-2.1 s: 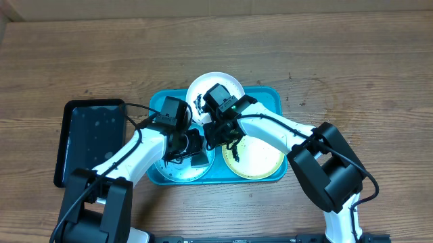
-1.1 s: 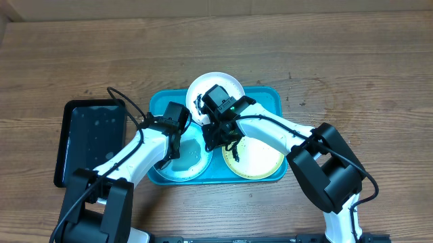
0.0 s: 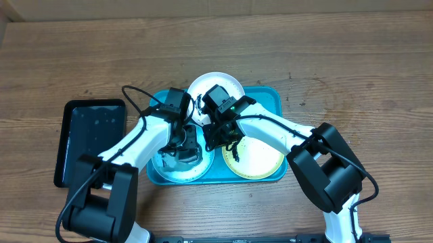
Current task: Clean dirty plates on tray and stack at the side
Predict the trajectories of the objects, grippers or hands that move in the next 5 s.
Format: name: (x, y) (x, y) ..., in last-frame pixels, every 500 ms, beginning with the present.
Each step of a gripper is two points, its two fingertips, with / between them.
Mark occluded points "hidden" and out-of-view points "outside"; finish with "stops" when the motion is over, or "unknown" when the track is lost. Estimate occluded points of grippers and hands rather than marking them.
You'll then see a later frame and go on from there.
light blue plate: (183, 153) (183, 153) (183, 153) (183, 153) (181, 152) (184, 146) (187, 137) (190, 130) (188, 130) (186, 133) (185, 140)
green sponge: (187, 153) (163, 156) (168, 154) (183, 159) (164, 160) (142, 146) (116, 126) (105, 122) (111, 129) (126, 137) (152, 147)
robot's left gripper: (184, 146)/(184, 146) (154, 154)/(154, 154) (167, 150)/(168, 150) (182, 155)/(182, 155) (155, 156)/(155, 156) (153, 129)/(154, 129) (126, 102)/(126, 102) (82, 116)/(82, 116) (96, 123)/(96, 122) (131, 119)/(131, 119) (152, 137)/(152, 137)
robot's right gripper: (212, 144)/(212, 143) (211, 143)/(211, 143) (211, 144)/(212, 143) (212, 143)/(212, 143) (211, 143)/(211, 143) (212, 144)/(212, 144) (212, 132)/(212, 132) (226, 106)/(226, 106) (208, 112)/(208, 112) (217, 130)/(217, 130) (215, 136)/(215, 136)

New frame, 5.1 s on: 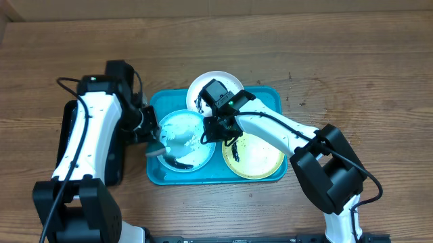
light blue plate: (185, 141) (185, 146) (186, 148) (186, 151) (186, 145) (186, 143) stops
green sponge: (155, 148) (158, 146) (159, 146) (161, 146) (168, 149) (174, 151) (165, 149) (169, 135) (183, 135) (186, 145) (167, 142)
robot's left gripper: (154, 140)/(154, 140) (156, 138)/(156, 138) (156, 138)/(156, 138) (160, 138)/(160, 138) (167, 140)/(167, 140) (173, 143)/(173, 143) (157, 144)/(157, 144) (157, 124)/(157, 124) (183, 127)/(183, 126) (183, 144)/(183, 144) (156, 137)/(156, 137)
robot's right gripper: (214, 137)/(214, 137) (215, 143)/(215, 143) (212, 150)/(212, 150) (216, 147)/(216, 147) (215, 140)/(215, 140) stops

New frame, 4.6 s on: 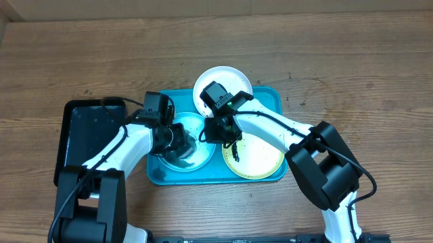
light blue plate: (186, 142) (184, 141) (184, 137) (185, 133) (192, 129) (199, 125) (196, 121) (187, 124) (218, 104) (281, 71) (332, 87)
green sponge: (185, 147) (162, 141) (135, 135) (111, 131) (103, 137) (96, 143) (93, 146) stops
robot's left gripper: (177, 143)/(177, 143) (152, 131)/(153, 131) (134, 107)/(134, 107) (105, 125)/(106, 125) (95, 133)/(95, 133) (85, 140)/(85, 140) stops
robot's right gripper: (216, 140)/(216, 140) (216, 141)/(216, 141) (218, 142)/(218, 142) (218, 120)/(218, 120) (232, 108)/(232, 108) (227, 103)/(227, 103) (206, 105)/(206, 105) (204, 108)/(204, 108) (220, 106)/(220, 106) (316, 84)/(316, 84) (357, 105)/(357, 105)

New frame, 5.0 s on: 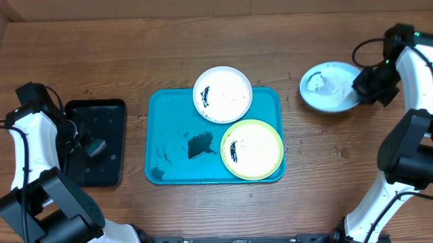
light blue plate: (332, 87) (327, 101) stops
white plate: (223, 95) (223, 95) (223, 95) (223, 95) (224, 95) (213, 103) (193, 126) (182, 141) stops
green sponge: (95, 147) (95, 146) (95, 146) (95, 146) (95, 146) (96, 145) (100, 146) (103, 147) (92, 134) (83, 120) (111, 125)
robot's left gripper: (87, 140)/(88, 140) (87, 140)/(87, 140) (87, 140)/(87, 140) (87, 140)/(87, 140) (87, 140)/(87, 140) (88, 138)/(88, 138) (88, 134)/(88, 134) (97, 143)/(97, 143) (87, 134)/(87, 134) (77, 114)/(77, 114) (103, 116)/(103, 116)
robot's right gripper: (357, 105)/(357, 105) (323, 100)/(343, 115) (260, 93)/(281, 100) (242, 87)/(260, 90) (251, 97)/(254, 98) (237, 103)/(237, 103) (215, 133)/(215, 133) (213, 138)/(213, 138) (212, 137)/(212, 137) (211, 133)/(211, 133) (212, 137)/(212, 137)

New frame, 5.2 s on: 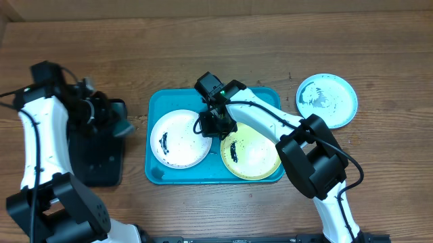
white plate: (181, 139) (181, 138) (181, 138) (181, 138) (181, 137) (182, 137) (181, 137) (181, 137) (182, 138) (180, 138) (191, 131)
green sponge: (122, 127) (166, 134) (179, 143) (171, 145) (172, 135) (177, 129) (169, 137) (163, 139) (179, 143) (158, 146) (147, 124)
robot's left gripper: (121, 118)/(121, 118) (167, 128)/(167, 128) (183, 138)/(183, 138) (166, 141)/(166, 141) (165, 115)/(165, 115) (180, 126)/(181, 126) (155, 137)/(155, 137) (167, 124)/(167, 124) (184, 138)/(184, 138) (148, 147)/(148, 147) (142, 115)/(143, 114)

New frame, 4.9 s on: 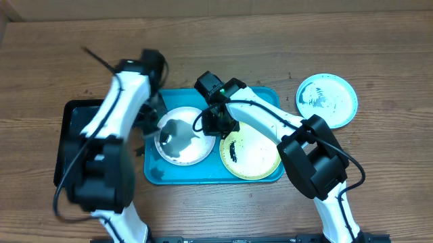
white plate: (185, 136) (214, 113) (215, 104) (223, 95) (231, 87) (327, 81) (327, 93) (327, 100) stops
green sponge: (150, 128) (136, 109) (127, 107) (125, 108) stops
robot's left gripper: (144, 123)/(144, 123) (133, 104)/(133, 104) (121, 104)/(121, 104) stops
robot's right gripper: (215, 133)/(215, 133) (242, 102)/(242, 102) (222, 93)/(222, 93) (217, 90)/(217, 90) (262, 83)/(262, 83) (356, 97)/(356, 97) (355, 119)/(357, 120) (331, 113)/(348, 122) (275, 140)/(291, 143) (267, 142)/(288, 142) (266, 151)/(285, 151)

